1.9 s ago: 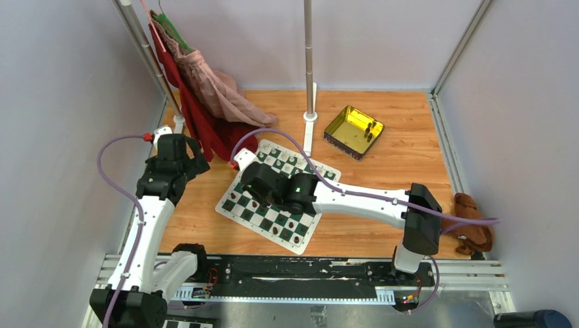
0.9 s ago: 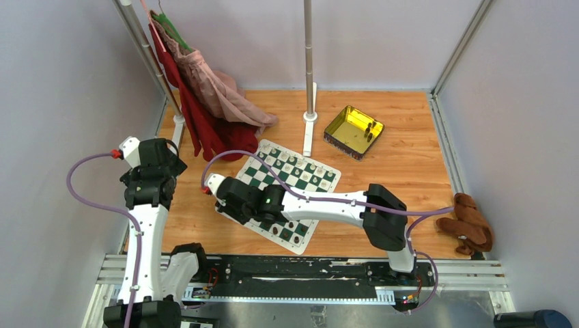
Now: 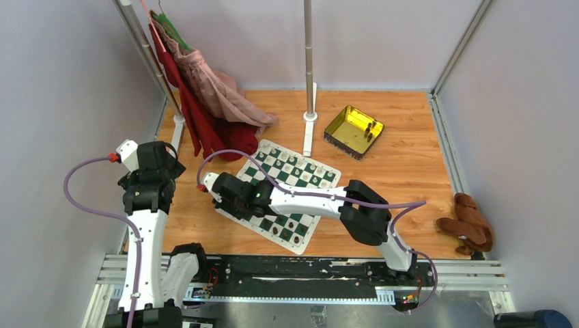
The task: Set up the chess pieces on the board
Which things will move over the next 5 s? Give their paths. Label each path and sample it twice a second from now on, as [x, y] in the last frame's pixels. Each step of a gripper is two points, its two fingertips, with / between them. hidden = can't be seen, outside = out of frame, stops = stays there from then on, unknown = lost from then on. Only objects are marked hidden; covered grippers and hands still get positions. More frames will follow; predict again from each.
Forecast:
left gripper: [185, 169]/[172, 148] [185, 170]/[172, 148] [185, 172]/[173, 149] [187, 174]/[173, 151] [187, 175]/[174, 153] [188, 176]/[175, 153] [190, 174]/[177, 152] [195, 173]/[182, 153] [201, 179]/[186, 160] stops
right gripper: [234, 212]/[241, 217] [234, 209]/[241, 213] [234, 208]/[241, 213] [234, 208]/[241, 213] [233, 208]/[242, 214] [232, 207]/[243, 216] [230, 197]/[242, 205] [259, 162]/[271, 168] [341, 124]/[352, 126] [356, 128]/[367, 130] [364, 130]/[373, 131]

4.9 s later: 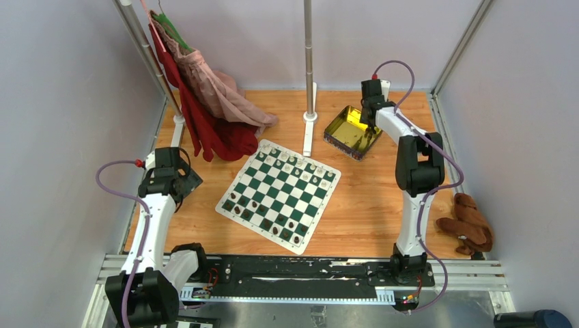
right gripper: [364, 130]/[374, 130] [364, 130]/[372, 131] [365, 130]/[371, 131] [365, 128]/[371, 129] [352, 122]/[359, 123] [299, 141]/[306, 143] [274, 175]/[280, 177] [253, 206]/[260, 208] [254, 214]/[261, 217] stops

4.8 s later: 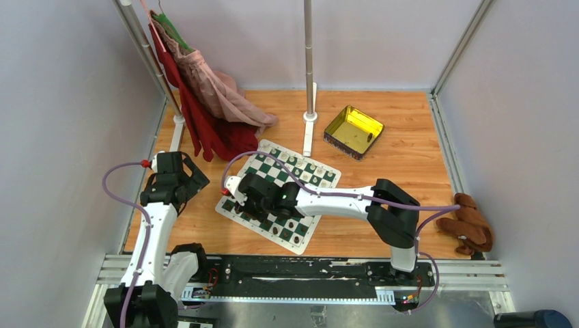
right gripper: [253, 217]/[260, 220] [253, 217]/[260, 220] [253, 217]/[260, 220] [253, 217]/[260, 220] [252, 217]/[261, 222] [249, 214]/[261, 221] [251, 194]/[263, 201] [308, 144]/[319, 149] [354, 129]/[366, 133] [362, 133]/[373, 135] [364, 136]/[374, 137]

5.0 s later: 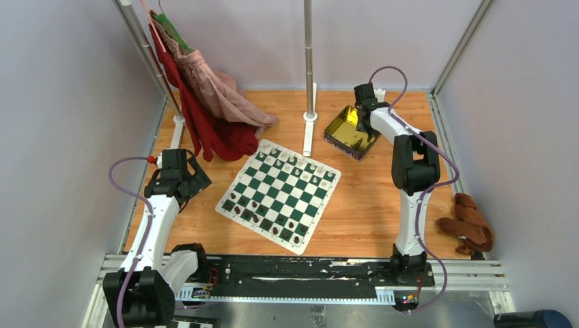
right gripper: [365, 136]/[375, 137] [366, 137]/[373, 137] [366, 136]/[373, 136] [360, 134]/[366, 135] [330, 132]/[337, 133] [293, 155]/[299, 157] [276, 197]/[283, 199] [270, 212]/[277, 215] stops

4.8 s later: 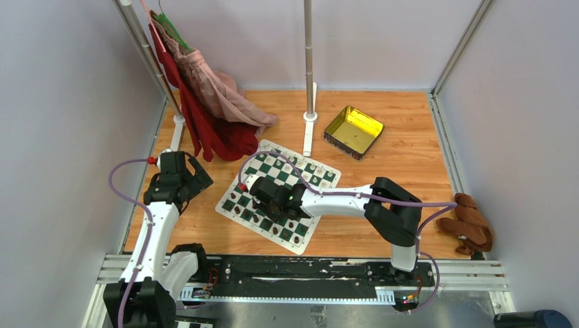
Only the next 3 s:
left gripper: [213, 182]/[193, 155] [213, 182]/[193, 155] [213, 182]/[193, 155] [213, 182]/[193, 155] [211, 179]/[192, 152] [209, 174]/[191, 147] [207, 166]/[192, 140]
right gripper: [271, 216]/[277, 218] [268, 215]/[279, 221] [263, 206]/[275, 213] [283, 170]/[294, 175] [314, 152]/[325, 157] [342, 144]/[354, 148] [356, 147]/[370, 150]

